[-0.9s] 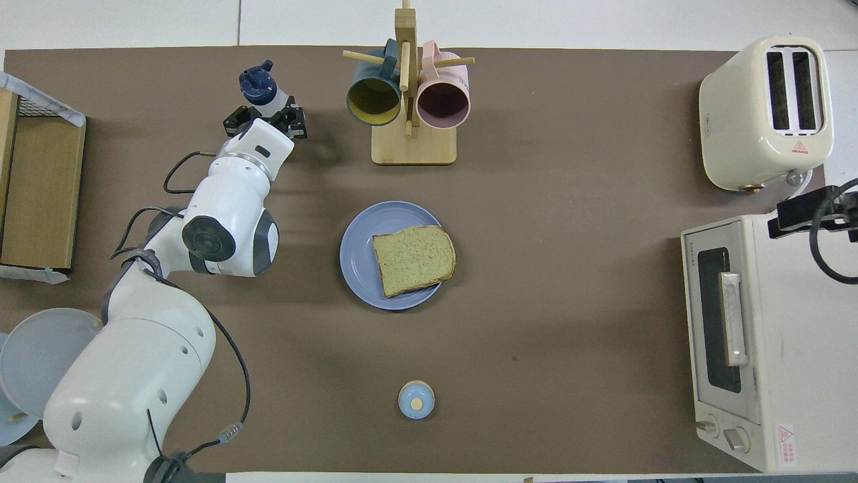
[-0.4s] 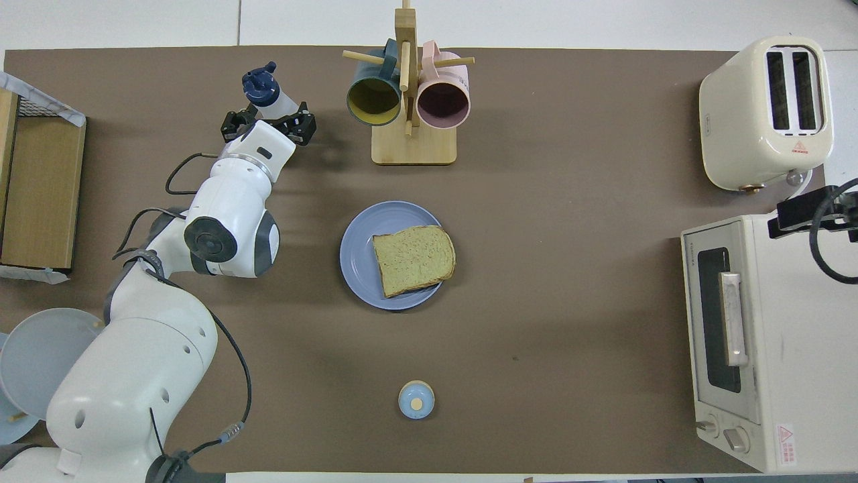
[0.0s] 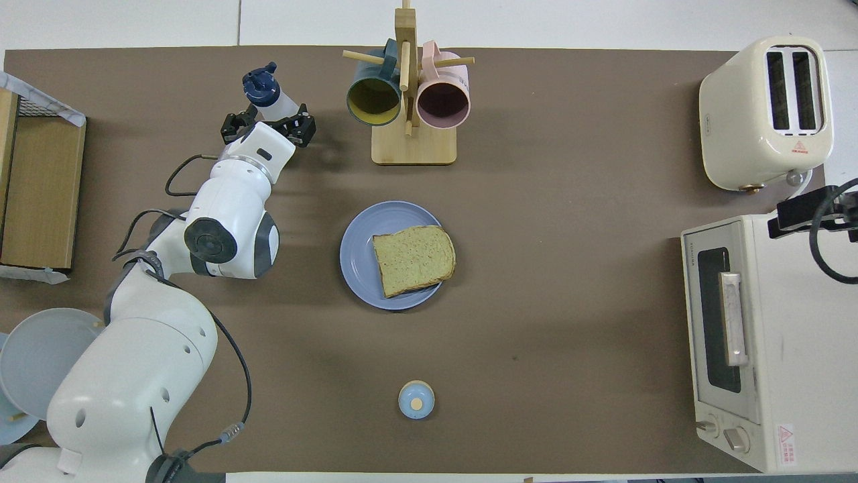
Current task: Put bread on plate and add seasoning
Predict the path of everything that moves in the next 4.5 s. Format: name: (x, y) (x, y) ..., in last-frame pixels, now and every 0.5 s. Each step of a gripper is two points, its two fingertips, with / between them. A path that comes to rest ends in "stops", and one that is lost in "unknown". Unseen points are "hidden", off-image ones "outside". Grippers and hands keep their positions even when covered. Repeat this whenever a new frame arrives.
robot's left gripper: (300, 105)/(254, 104) (289, 114)/(242, 115) (294, 146)/(245, 145) (314, 178)/(264, 175) (283, 196)/(224, 190) (151, 203)/(81, 199) (96, 230)/(23, 223) (65, 232)/outside (66, 226)/outside (91, 224)/(14, 223)

